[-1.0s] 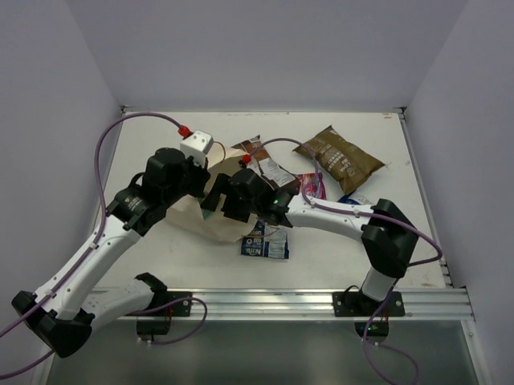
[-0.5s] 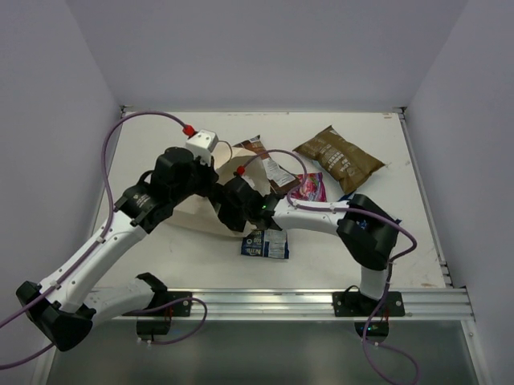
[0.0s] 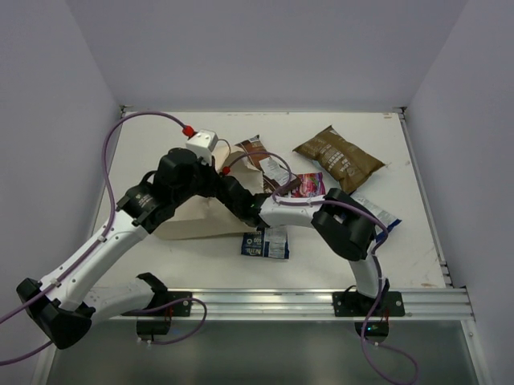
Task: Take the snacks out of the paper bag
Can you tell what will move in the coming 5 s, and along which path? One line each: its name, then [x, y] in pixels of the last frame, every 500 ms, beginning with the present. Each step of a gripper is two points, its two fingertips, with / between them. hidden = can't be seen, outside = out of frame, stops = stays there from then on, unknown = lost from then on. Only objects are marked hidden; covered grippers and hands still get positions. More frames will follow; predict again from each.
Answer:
paper bag: [206, 193] [204, 192] [200, 192] [193, 192] [182, 190] [177, 188] [209, 165] [185, 159] [182, 160] stops
teal snack packet: hidden hidden [212, 201] [237, 210] [283, 233] [314, 257] stops
robot's left gripper: [221, 178]/[221, 178] [219, 177]/[219, 177] [213, 178]/[213, 178] [207, 178]/[207, 178] [196, 177]/[196, 177] [192, 174]/[192, 174] [185, 144]/[185, 144] [152, 137]/[152, 137] [139, 152]/[143, 150] [105, 143]/[136, 131] [74, 153]/[117, 146]
robot's right gripper: [186, 218]/[208, 225] [191, 226]/[192, 226] [200, 221]/[200, 221] [237, 211]/[237, 211] [281, 186]/[281, 186] [308, 203]/[308, 203] [305, 195]/[331, 196] [323, 193]/[350, 192] [327, 193]/[354, 192] [340, 184]/[370, 183] [415, 174]/[453, 177]

